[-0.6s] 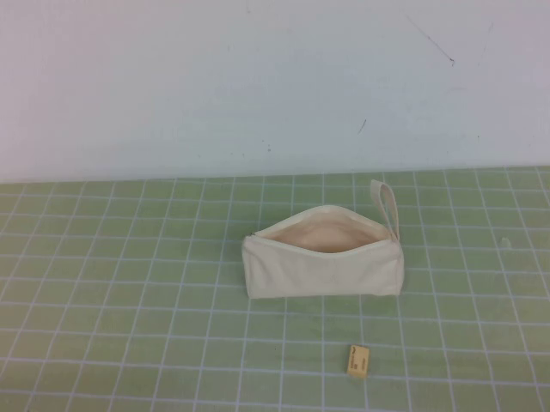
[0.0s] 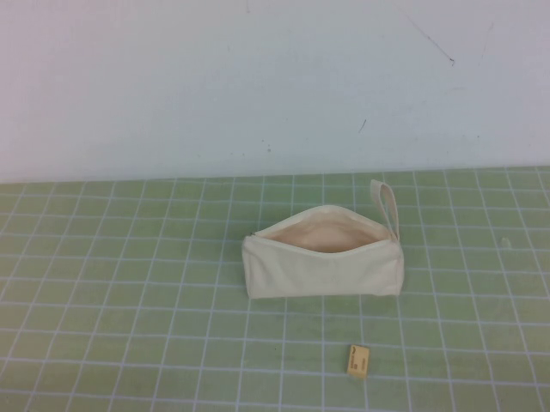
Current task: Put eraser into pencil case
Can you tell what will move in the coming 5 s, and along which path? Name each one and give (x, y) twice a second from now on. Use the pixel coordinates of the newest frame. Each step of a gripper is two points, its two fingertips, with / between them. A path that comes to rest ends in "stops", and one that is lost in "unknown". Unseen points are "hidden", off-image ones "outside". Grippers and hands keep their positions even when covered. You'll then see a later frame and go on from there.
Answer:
robot's right gripper: outside outside outside outside outside outside outside (446, 370)/(446, 370) outside (373, 401)/(373, 401) (339, 343)/(349, 339)

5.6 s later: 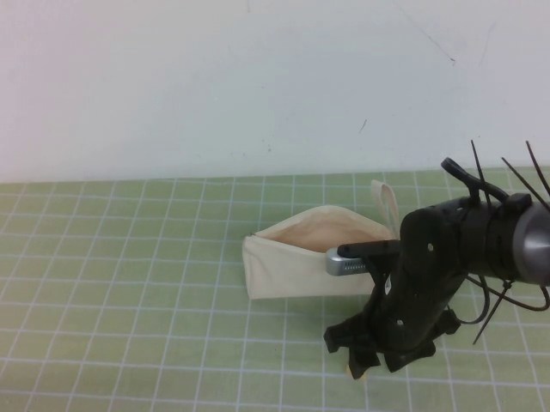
robot's right gripper: (356, 367)/(387, 362) (348, 368)/(377, 363) (342, 374)/(357, 369) (325, 201)/(340, 192) (320, 204)/(350, 194) (430, 60)/(430, 60) outside outside outside outside outside

